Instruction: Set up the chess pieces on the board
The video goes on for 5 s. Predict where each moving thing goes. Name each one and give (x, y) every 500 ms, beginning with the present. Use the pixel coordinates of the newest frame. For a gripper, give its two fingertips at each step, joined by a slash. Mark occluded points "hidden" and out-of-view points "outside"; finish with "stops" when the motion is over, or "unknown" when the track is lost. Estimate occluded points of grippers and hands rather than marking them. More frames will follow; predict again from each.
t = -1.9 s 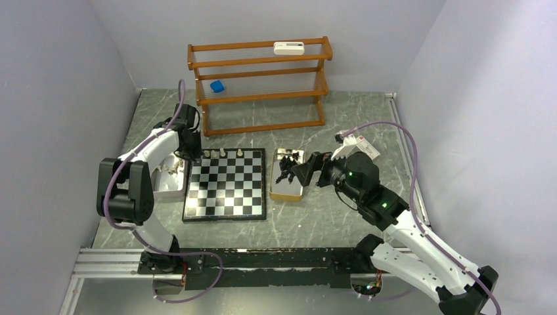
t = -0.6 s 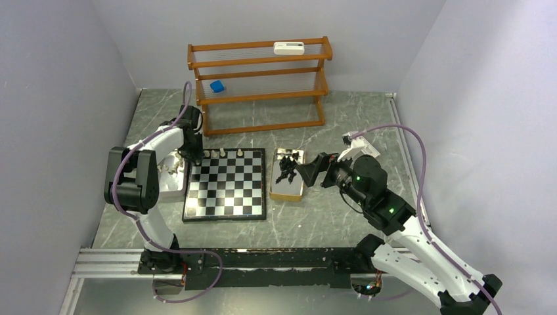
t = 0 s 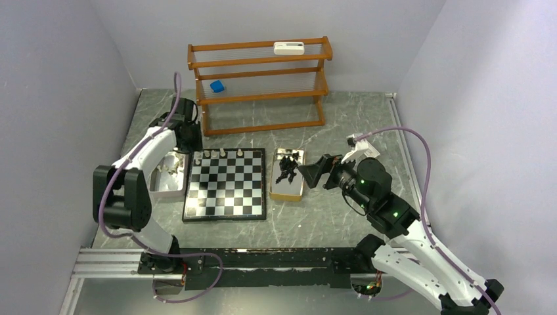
robot's left gripper: (194, 151)/(201, 150) (175, 142)/(183, 140) (161, 160)/(166, 157) (163, 166)/(168, 163) (164, 167)/(168, 165) (164, 165)/(168, 164) (165, 166)/(167, 166) (164, 163)/(165, 163) (165, 156)/(167, 155) (183, 152)/(184, 151) (202, 154)/(203, 153)

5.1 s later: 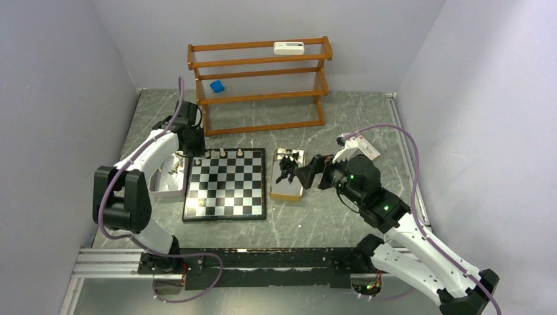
robot's left gripper: (204, 155)/(205, 155) (206, 159)/(207, 159) (207, 162)/(208, 161) (207, 160)/(208, 160) (207, 160)/(209, 159) (206, 160)/(208, 160) (205, 161)/(209, 161) (199, 144)/(205, 143) (169, 149)/(174, 147) (174, 157)/(178, 156) (178, 160)/(181, 159)

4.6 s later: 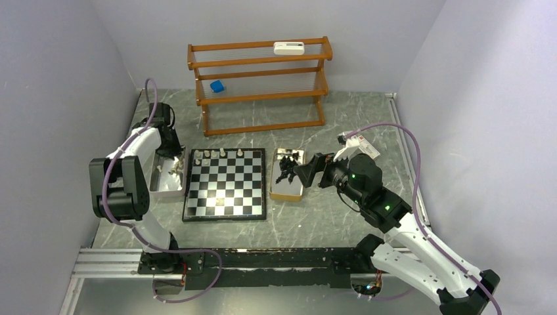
white pawn: (177, 161) (177, 161) (177, 161) (177, 161) (176, 158) (179, 152) (200, 154) (213, 160) stops
robot's left gripper: (176, 158)/(179, 157) (178, 161)/(181, 160) (179, 162)/(182, 161) (179, 163)/(181, 163) (177, 161)/(179, 161) (177, 150)/(179, 149) (205, 150)/(206, 150) (214, 159)/(216, 159) stops

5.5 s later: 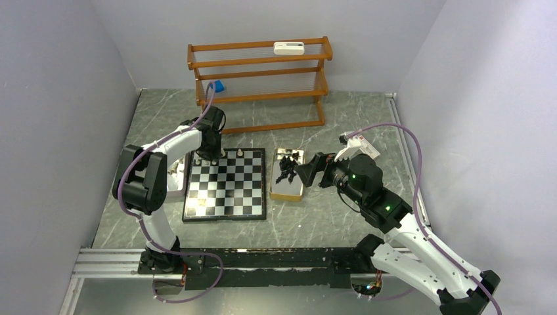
robot's left gripper: (214, 160)/(217, 160) (213, 150)/(218, 150) (193, 142)/(198, 141) (174, 149)/(179, 148) (176, 156)/(179, 155) (179, 159)/(182, 158) (178, 160)/(181, 159) (178, 160)/(180, 159) (178, 160)/(179, 160) (175, 156)/(176, 156) (183, 153)/(185, 152)

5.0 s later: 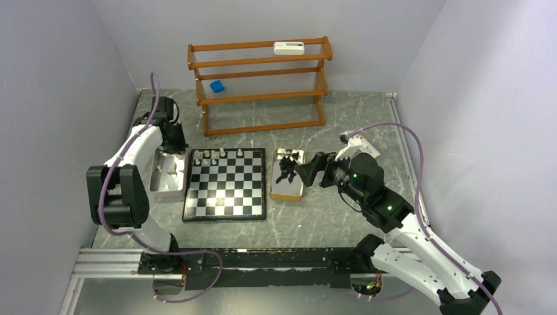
robot's left gripper: (184, 153)/(185, 152) (213, 150)/(214, 150) (222, 158)/(223, 158) (223, 159)/(224, 159) (223, 161)/(224, 161) (223, 159)/(224, 159) (223, 159)/(225, 160) (223, 159)/(225, 160) (222, 161)/(225, 161) (222, 161)/(226, 162) (221, 153)/(227, 154)

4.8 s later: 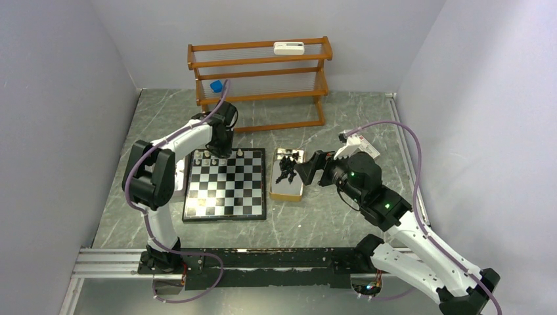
robot's left gripper: (222, 157)/(228, 158) (210, 137)/(218, 138) (164, 146)/(171, 144) (170, 162)/(176, 160) (172, 166)/(177, 165) (174, 169)/(178, 168) (175, 167)/(178, 167) (176, 156)/(178, 155) (213, 142)/(215, 142) (234, 153)/(235, 154) (238, 155)/(240, 156)
robot's right gripper: (296, 165)/(317, 162) (296, 164)/(317, 161) (296, 165)/(318, 160) (296, 165)/(318, 160) (296, 165)/(318, 160) (296, 165)/(318, 160) (294, 166)/(316, 161) (286, 166)/(306, 162) (262, 152)/(275, 150) (241, 143)/(250, 143) (237, 148)/(245, 148)

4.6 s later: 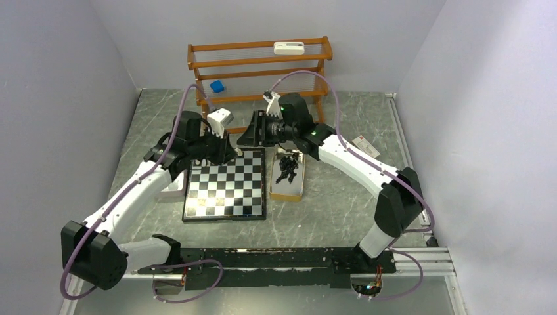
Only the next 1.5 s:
robot's right gripper: (238, 143)/(247, 142) (236, 151)/(244, 151) (238, 155)/(240, 155) (239, 156)/(240, 156)

